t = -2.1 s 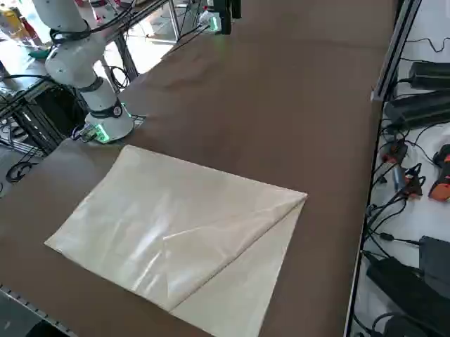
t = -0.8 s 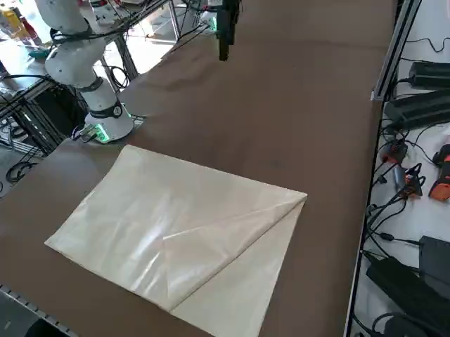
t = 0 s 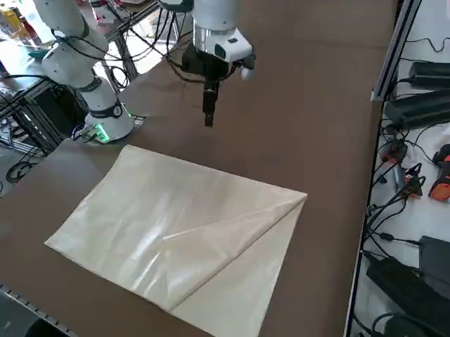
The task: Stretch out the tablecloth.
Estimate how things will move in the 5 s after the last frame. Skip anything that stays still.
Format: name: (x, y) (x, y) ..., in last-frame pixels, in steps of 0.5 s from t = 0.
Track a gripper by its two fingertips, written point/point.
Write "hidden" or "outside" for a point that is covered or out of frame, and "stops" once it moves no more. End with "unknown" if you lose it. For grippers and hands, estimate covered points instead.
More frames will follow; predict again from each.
gripper: (209, 125)/(212, 106) (209, 135)/(211, 116) (194, 177)/(196, 156) (172, 216)/(172, 193) (158, 242)/(154, 219) (153, 257)/(148, 235) (170, 251)/(163, 231) (172, 253)/(165, 234) (175, 251)/(170, 238) (181, 248)/(176, 237) (179, 243)/(179, 242)

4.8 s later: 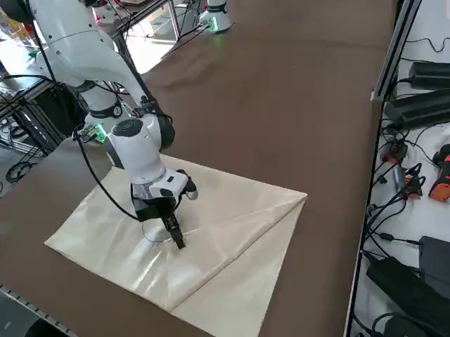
cream tablecloth: (186, 235) (187, 235) (187, 235) (187, 234) (187, 234) (188, 232) (190, 230) (191, 227) (192, 226) (194, 224) (196, 221)
gripper: (181, 246)/(177, 238) (182, 241)/(182, 241) (197, 227)/(197, 227) (215, 200)/(215, 199) (232, 177)/(232, 177) (250, 153)/(250, 152) (255, 142)/(255, 142) (257, 143)/(257, 143) (268, 145)/(268, 144) (282, 142)/(283, 141) (292, 136)/(292, 135)

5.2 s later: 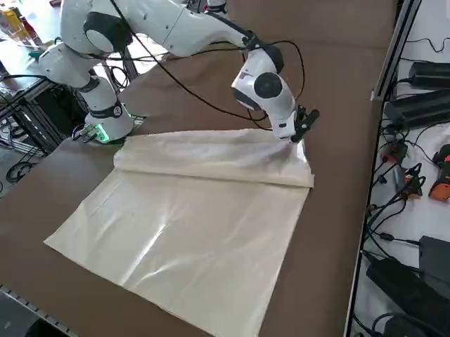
cream tablecloth: (197, 219) (198, 217) (199, 215) (199, 213) (200, 212) (201, 211) (202, 209) (202, 208) stops
gripper: (296, 131)/(296, 131) (301, 124)/(301, 124) (308, 130)/(308, 130) (311, 134)/(311, 134) (315, 133)/(316, 132) (317, 128)/(318, 128) (321, 128)/(321, 128) (322, 124)/(322, 124) (322, 118)/(322, 118) stops

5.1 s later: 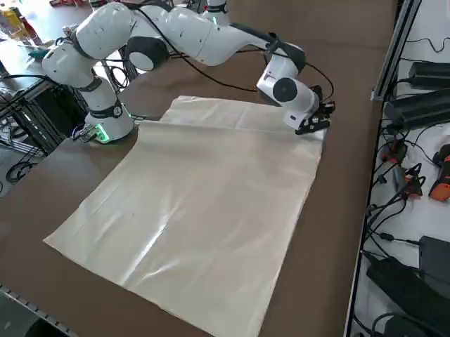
gripper: (325, 117)/(326, 117) (327, 118)/(328, 117) (327, 117)/(328, 117) (327, 114)/(329, 113) (326, 113)/(329, 112) (319, 113)/(336, 108) (321, 112)/(344, 104) (318, 109)/(341, 94) (310, 112)/(328, 92) (294, 101)/(309, 82) (254, 114)/(269, 98)

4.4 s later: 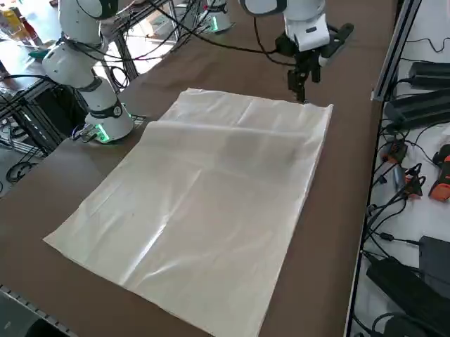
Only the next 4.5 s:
gripper: (301, 102)/(317, 82) (266, 108)/(280, 91) (218, 132)/(232, 119) (197, 142)/(204, 137) (193, 143)/(195, 142) (194, 143)/(194, 142) (202, 130)/(203, 129) (210, 123)/(211, 121) (224, 99)/(232, 90) (233, 85)/(249, 68)

